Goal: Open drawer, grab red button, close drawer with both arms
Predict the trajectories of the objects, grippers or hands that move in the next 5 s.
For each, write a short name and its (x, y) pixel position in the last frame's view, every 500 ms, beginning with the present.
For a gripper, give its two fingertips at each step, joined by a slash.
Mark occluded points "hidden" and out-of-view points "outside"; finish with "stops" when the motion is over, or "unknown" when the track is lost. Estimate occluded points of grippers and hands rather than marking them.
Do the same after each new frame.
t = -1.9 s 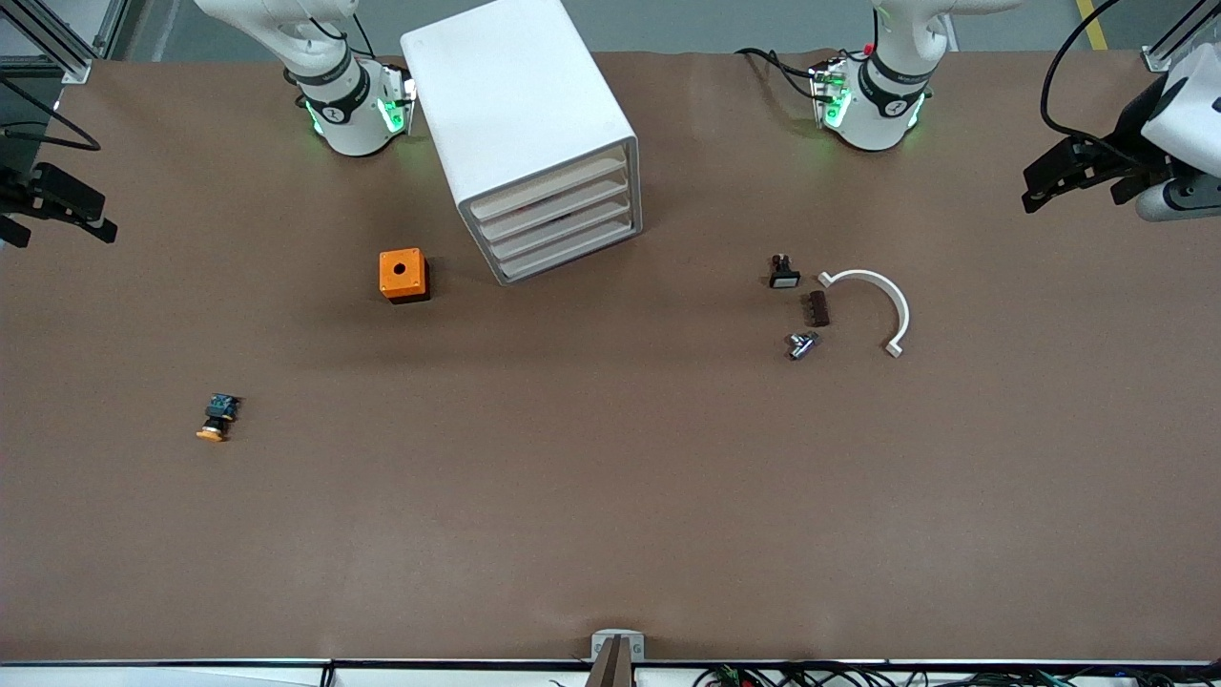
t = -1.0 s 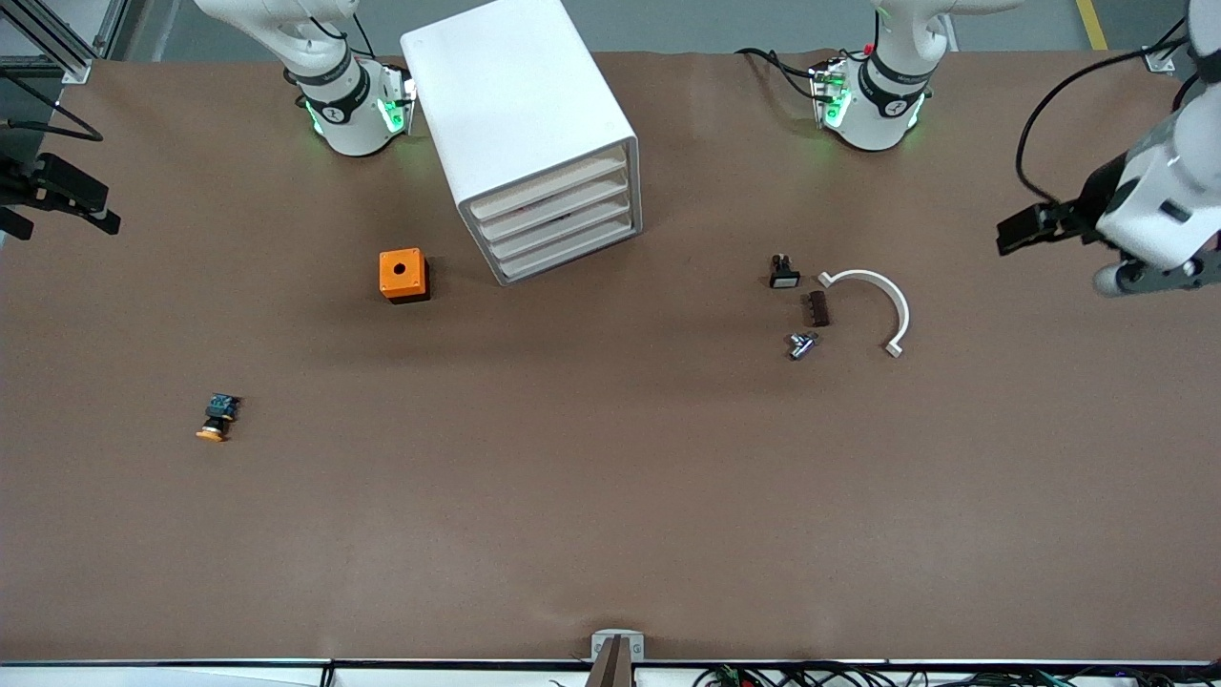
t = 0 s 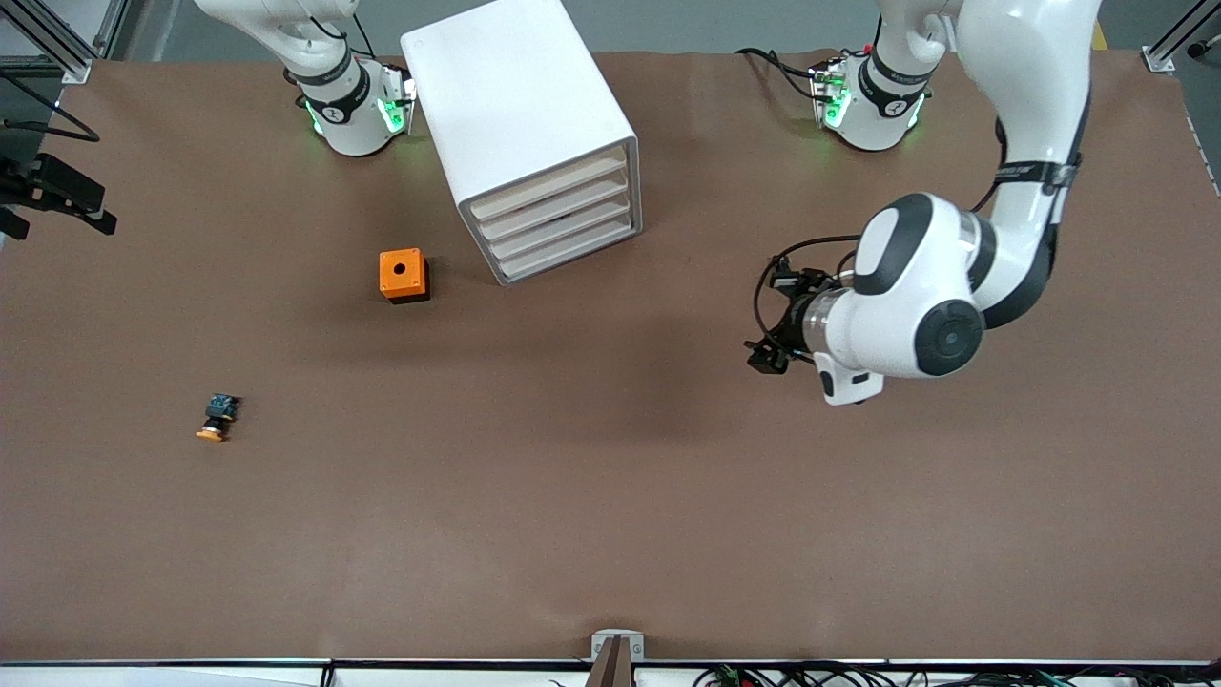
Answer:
white drawer: (534, 156) (534, 156) (534, 156) (534, 156) (535, 158) (558, 208) (573, 239) stops
red push button: hidden hidden hidden hidden hidden (557, 229) (572, 265) (574, 269) stops
robot's left gripper: (749, 344)/(779, 293) (682, 320)/(689, 266) (620, 269)/(613, 229) (594, 212)/(588, 186) (586, 191)/(584, 181) (604, 222)/(603, 218) (627, 267)/(627, 258) (655, 323)/(653, 278) (717, 383)/(714, 328) (734, 407)/(746, 347) (701, 396)/(732, 348)
robot's right gripper: (30, 232)/(111, 228) (27, 232)/(108, 228) (20, 236)/(102, 232) (73, 300)/(144, 298) (61, 312)/(129, 317) (202, 294)/(255, 328) (352, 275)/(394, 321) (484, 253)/(519, 300) (547, 256)/(577, 300) (562, 251)/(590, 293) (567, 258)/(587, 288)

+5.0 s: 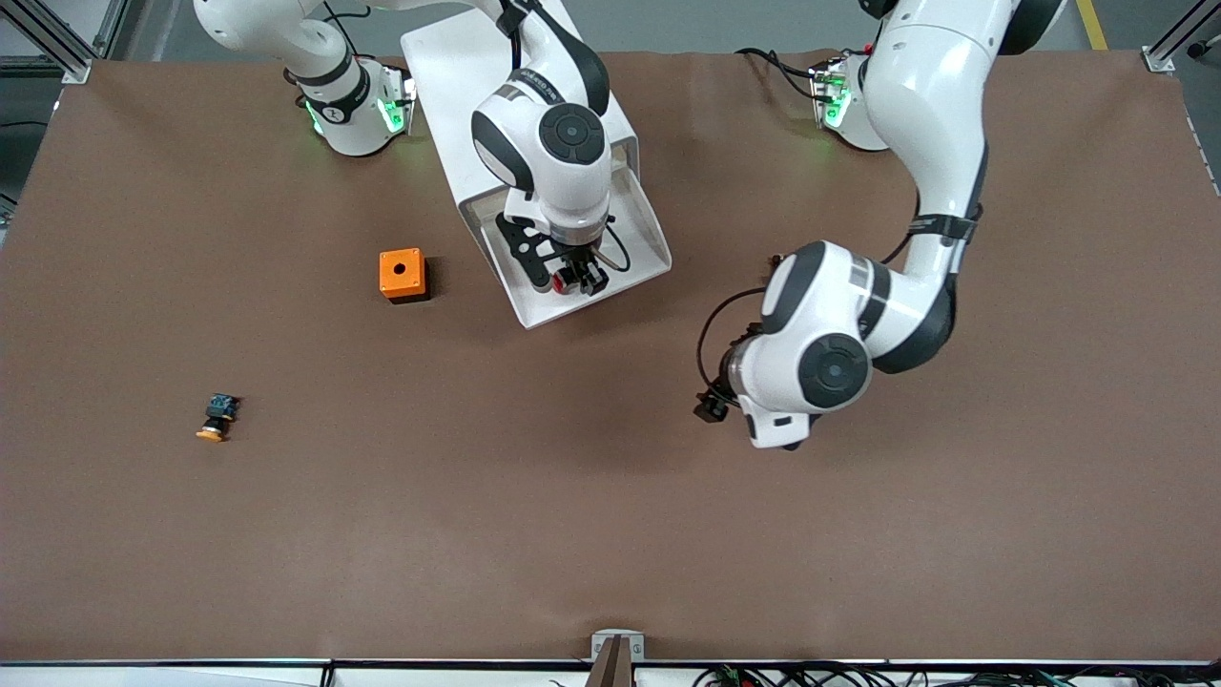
white drawer: (574, 242) (574, 242) (555, 202) (537, 162) stops
red push button: (574, 277) (568, 285) (426, 326) (285, 367) (268, 393) (272, 411) (282, 413) stops
robot's left gripper: (705, 396)/(735, 348) (640, 366)/(680, 330) (606, 329)/(647, 296) (563, 276)/(601, 241) (546, 245)/(582, 210) (584, 296)/(623, 261) (729, 375)/(775, 334) (882, 343)/(941, 307) (1001, 262)/(1075, 245) (1002, 210)/(1079, 197) (1008, 200)/(1086, 189)
robot's right gripper: (566, 257)/(587, 289) (563, 268)/(577, 287) (415, 289)/(437, 306) (269, 355)/(294, 365) (239, 395)/(262, 400) (266, 403)/(288, 407) (269, 407)/(293, 412) (248, 402)/(296, 411) (189, 359)/(246, 366) (138, 311)/(204, 315) (98, 293)/(169, 299)

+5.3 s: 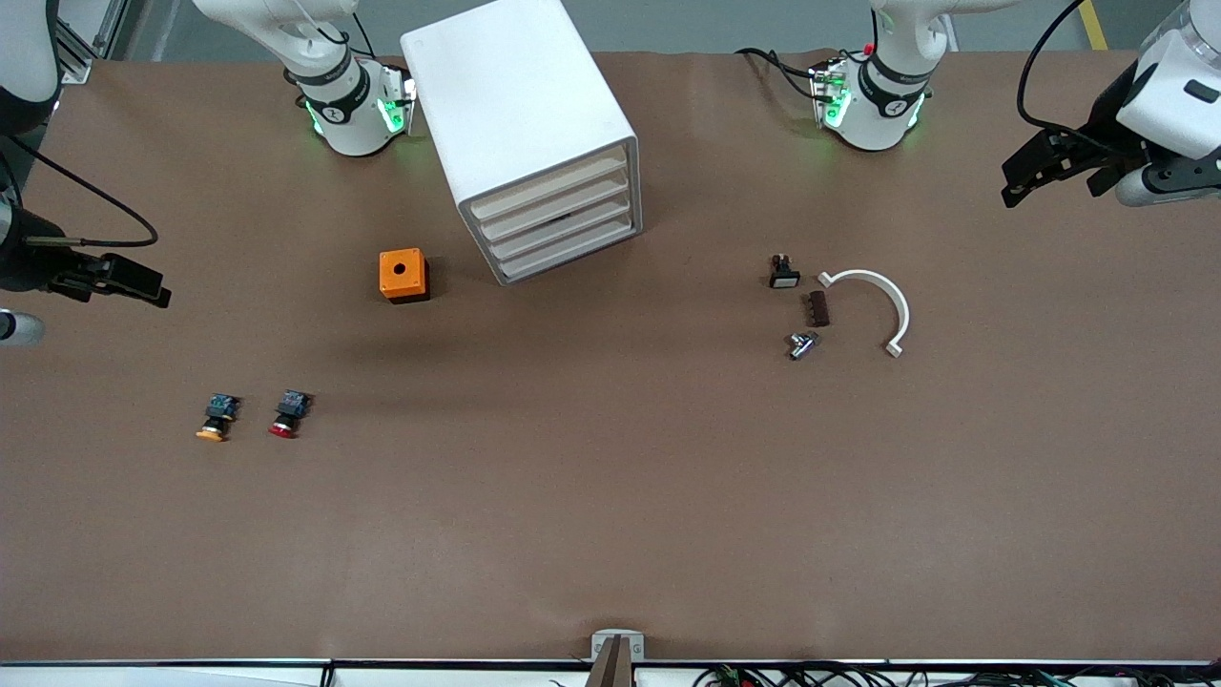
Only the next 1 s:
robot's right gripper: (91, 295)/(164, 300) (73, 282)/(147, 289) (56, 250)/(133, 255)

